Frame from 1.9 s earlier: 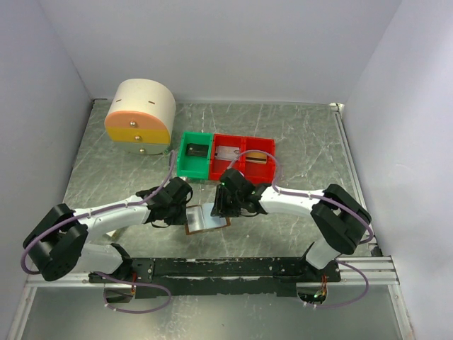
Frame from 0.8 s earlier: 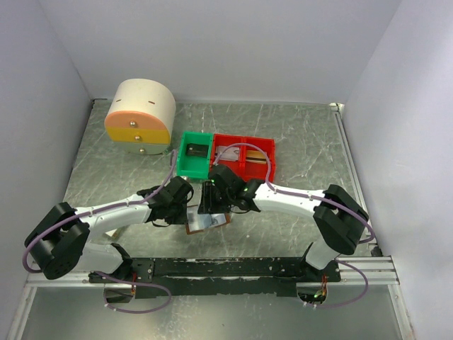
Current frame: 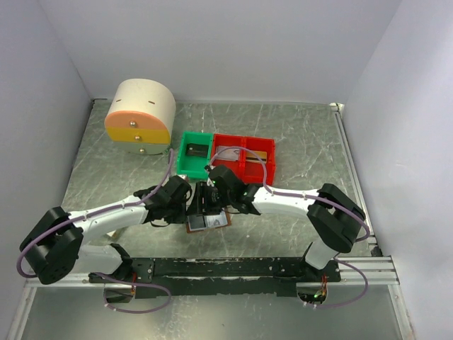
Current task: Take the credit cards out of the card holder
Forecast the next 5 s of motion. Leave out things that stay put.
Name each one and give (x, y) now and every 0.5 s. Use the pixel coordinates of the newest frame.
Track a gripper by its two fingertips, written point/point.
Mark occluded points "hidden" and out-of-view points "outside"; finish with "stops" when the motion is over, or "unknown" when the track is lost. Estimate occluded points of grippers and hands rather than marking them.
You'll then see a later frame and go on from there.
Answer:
robot's left gripper: (185, 221)/(187, 221) (181, 216)/(188, 216) (191, 209)/(204, 209) (190, 219)/(198, 219) (189, 223)/(194, 223) stops
robot's right gripper: (187, 213)/(196, 214) (199, 211)/(207, 213) (207, 214)/(213, 216) (203, 214)/(208, 216) (202, 216)/(207, 218) (201, 217)/(205, 218) (201, 218)/(204, 218) (200, 219)/(203, 220) (201, 220)/(204, 221) (203, 220)/(204, 220) (205, 218)/(206, 218)

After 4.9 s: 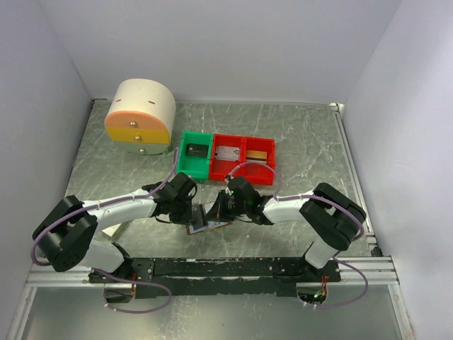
black credit card: (197, 217) (197, 217) (199, 217) (201, 216) (201, 216) (203, 216) (204, 216) (204, 215) (210, 211) (213, 206) (206, 199)
robot's left gripper: (190, 223)/(192, 223) (190, 223)/(192, 223) (190, 223)/(192, 223) (190, 223)/(192, 223) (190, 223)/(192, 223) (190, 223)/(192, 223) (190, 223)/(192, 223) (190, 223)/(192, 223) (189, 222)/(192, 222) (179, 207)/(194, 207) (143, 179)/(166, 172)
robot's right gripper: (205, 218)/(205, 218) (204, 219)/(205, 219) (203, 218)/(204, 218) (205, 217)/(207, 218) (203, 213)/(203, 214) (205, 214)/(207, 215) (203, 217)/(205, 218) (203, 216)/(204, 216) (210, 211)/(211, 211) (214, 207)/(214, 207) (205, 202)/(206, 202)

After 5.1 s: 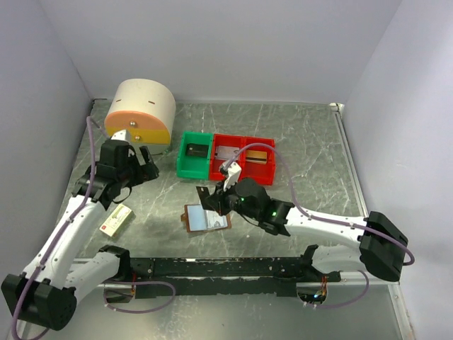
black credit card: (205, 198) (198, 151) hidden hidden hidden hidden hidden hidden hidden hidden (198, 150)
robot's left gripper: (136, 177)/(159, 170) (127, 174)/(151, 171) (120, 171)/(145, 166) (117, 170)/(143, 165) (117, 170)/(142, 165) (117, 170)/(142, 165) (118, 171)/(143, 166) (118, 171)/(143, 166) (118, 171)/(143, 166) (118, 171)/(143, 166) (127, 172)/(152, 169)
robot's right gripper: (206, 198)/(206, 198) (205, 158)/(205, 158) (195, 147)/(195, 147) (196, 149)/(196, 148) (200, 147)/(200, 147) (201, 146)/(201, 146) (201, 151)/(203, 146) (202, 152)/(205, 143) (200, 153)/(205, 142) (197, 154)/(204, 142) (213, 143)/(228, 137)

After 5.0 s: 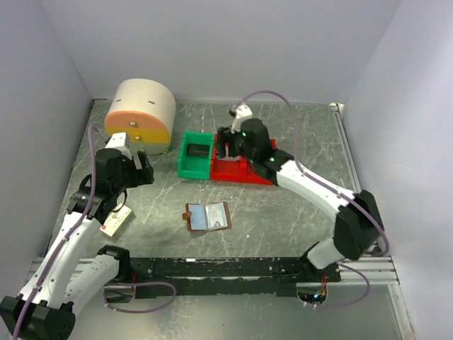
robot's left gripper: (129, 172)/(153, 169) (173, 187)/(185, 187) (194, 208)/(207, 210) (189, 217)/(205, 217) (187, 223)/(199, 222) (184, 217)/(200, 215) (188, 214)/(202, 213) (193, 218)/(201, 217) (196, 218)/(196, 218) (185, 219)/(191, 219) (188, 203)/(205, 203)
robot's right gripper: (215, 145)/(230, 140) (220, 203)/(228, 204) (214, 204)/(219, 205) (215, 211)/(220, 212) (214, 212)/(218, 213) (213, 212)/(218, 214) (213, 212)/(218, 214) (213, 213)/(217, 214) (212, 212)/(217, 214) (219, 214)/(224, 215) (219, 212)/(225, 213)

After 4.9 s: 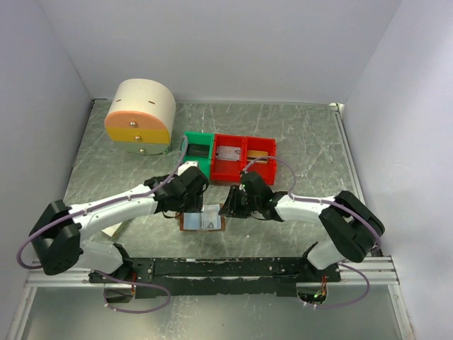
robot's left gripper: (185, 207)/(201, 208) (198, 211)/(211, 210) (199, 214)/(209, 213) (197, 219)/(202, 219) (200, 219)/(202, 219) (200, 219)/(202, 219) (198, 219)/(203, 218) (201, 219)/(202, 219) stops
robot's right gripper: (219, 213)/(225, 214) (213, 211)/(218, 212) (212, 214)/(217, 216) stops

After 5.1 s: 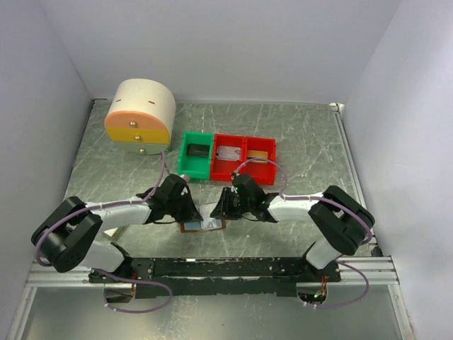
silver credit card: (208, 217) (207, 217) (206, 217) (206, 217) (206, 217) (206, 217) (204, 217) (204, 217) (203, 217) (202, 217) (195, 214)

